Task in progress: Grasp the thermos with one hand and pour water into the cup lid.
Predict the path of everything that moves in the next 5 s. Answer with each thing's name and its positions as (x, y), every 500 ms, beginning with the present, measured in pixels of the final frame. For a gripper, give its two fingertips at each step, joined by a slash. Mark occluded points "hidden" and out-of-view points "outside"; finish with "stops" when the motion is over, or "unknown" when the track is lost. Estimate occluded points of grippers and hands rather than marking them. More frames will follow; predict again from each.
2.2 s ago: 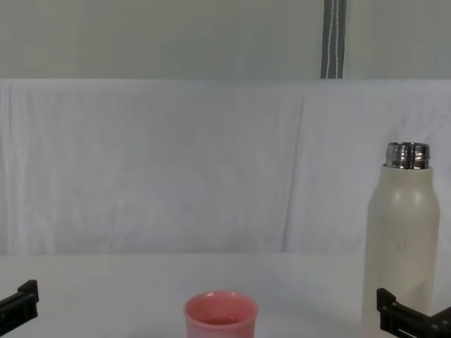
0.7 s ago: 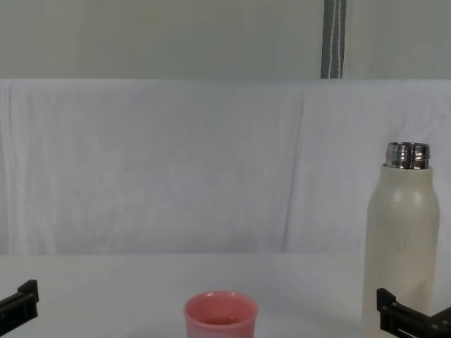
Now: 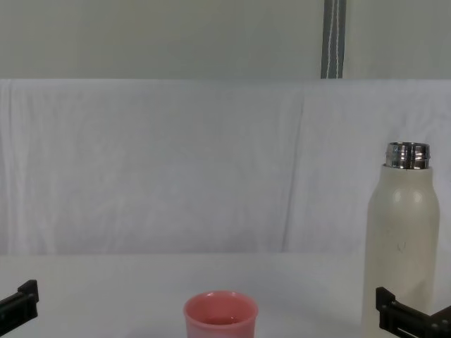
right gripper: (379, 297)/(450, 289) (385, 289)/(450, 281) (379, 275)/(445, 266) (375, 275)/(441, 267) (374, 278)/(437, 270) (371, 279)/(435, 272) (368, 275)/(434, 269) (369, 275)/(435, 271) (369, 275)/(435, 271) (369, 275)/(435, 271) (367, 274)/(433, 268)

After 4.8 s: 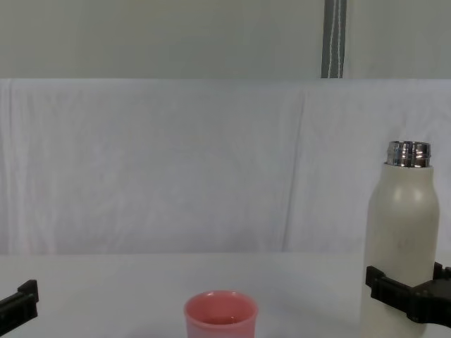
cream thermos bottle: (400, 256) (395, 250) (395, 238) (398, 232) (392, 235) (386, 241) (379, 249) (375, 260) (371, 264) (368, 262) (365, 261)
right gripper: (369, 275)/(435, 271) (365, 271)/(431, 260) (369, 262)/(432, 239) (374, 262)/(432, 227) (372, 267)/(424, 222) (368, 274)/(414, 220) (364, 284)/(402, 223) (363, 299)/(390, 232) (364, 305)/(385, 234) (366, 303)/(382, 231) (364, 300)/(376, 228)

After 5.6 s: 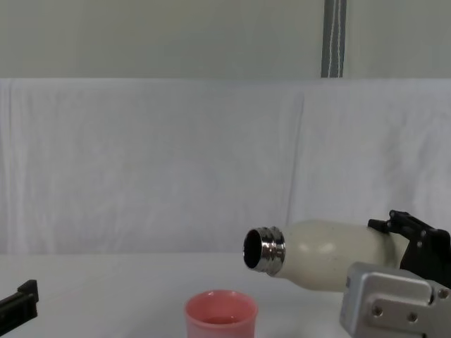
cream thermos bottle: (361, 259) (359, 255) (357, 251) (355, 245) (352, 240) (348, 239) (348, 241) (351, 237) stops
right gripper: (362, 297)/(370, 224) (361, 293)/(367, 219) (360, 289)/(365, 215) (359, 283)/(363, 210) (356, 277)/(359, 205) (353, 275)/(354, 202) (354, 275)/(354, 204) (357, 271)/(358, 201) stops

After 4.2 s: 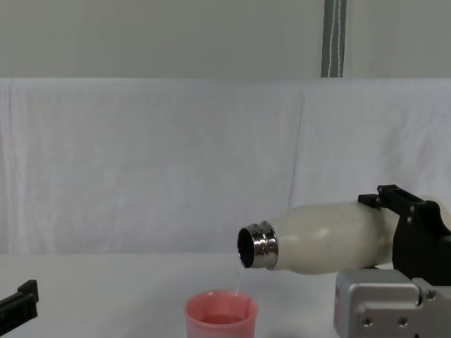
cream thermos bottle: (352, 236) (351, 236) (351, 236) (351, 236) (351, 236) (351, 236) (351, 236) (350, 236) (349, 236) (349, 231) (354, 218)
right gripper: (358, 270)/(359, 199) (358, 270)/(359, 200) (357, 270)/(359, 200) (357, 270)/(359, 200) (358, 270)/(359, 200) (358, 271)/(359, 201) (357, 271)/(358, 200) (356, 271)/(358, 200) (355, 271)/(357, 199) (351, 267)/(357, 195) (347, 254)/(366, 184)

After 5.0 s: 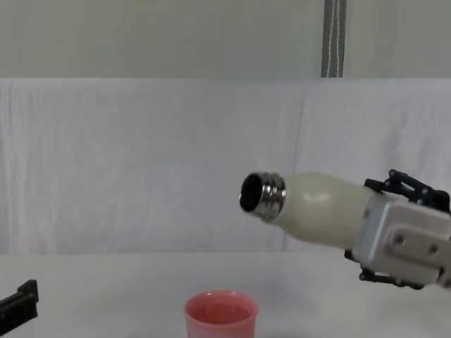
cream thermos bottle: (354, 218) (381, 185) (414, 175) (417, 196) (418, 212) (414, 222) (407, 229) (401, 235) (393, 241) (385, 246) (383, 252)
right gripper: (347, 254)/(366, 184) (362, 223)/(412, 173) (386, 207)/(450, 194) (387, 220)/(450, 216) (388, 231)/(450, 233) (384, 240)/(449, 241) (377, 246)/(444, 246) (370, 252)/(437, 250) (364, 259)/(429, 253) (357, 265)/(421, 256) (355, 270)/(419, 262)

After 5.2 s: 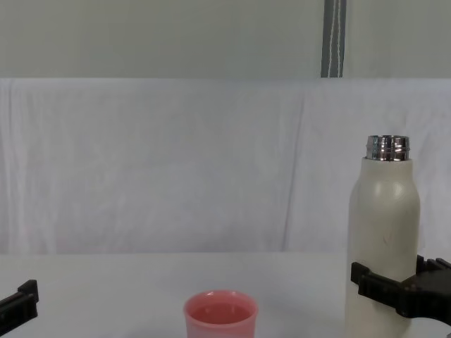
right gripper: (354, 272)/(418, 264) (352, 275)/(416, 267) (352, 276)/(416, 269) (353, 277)/(416, 270) (353, 277)/(416, 270) (352, 277)/(417, 270) (352, 277)/(417, 270) (353, 281)/(417, 274) (352, 289)/(414, 281) (354, 295)/(413, 285) (358, 298)/(413, 287)

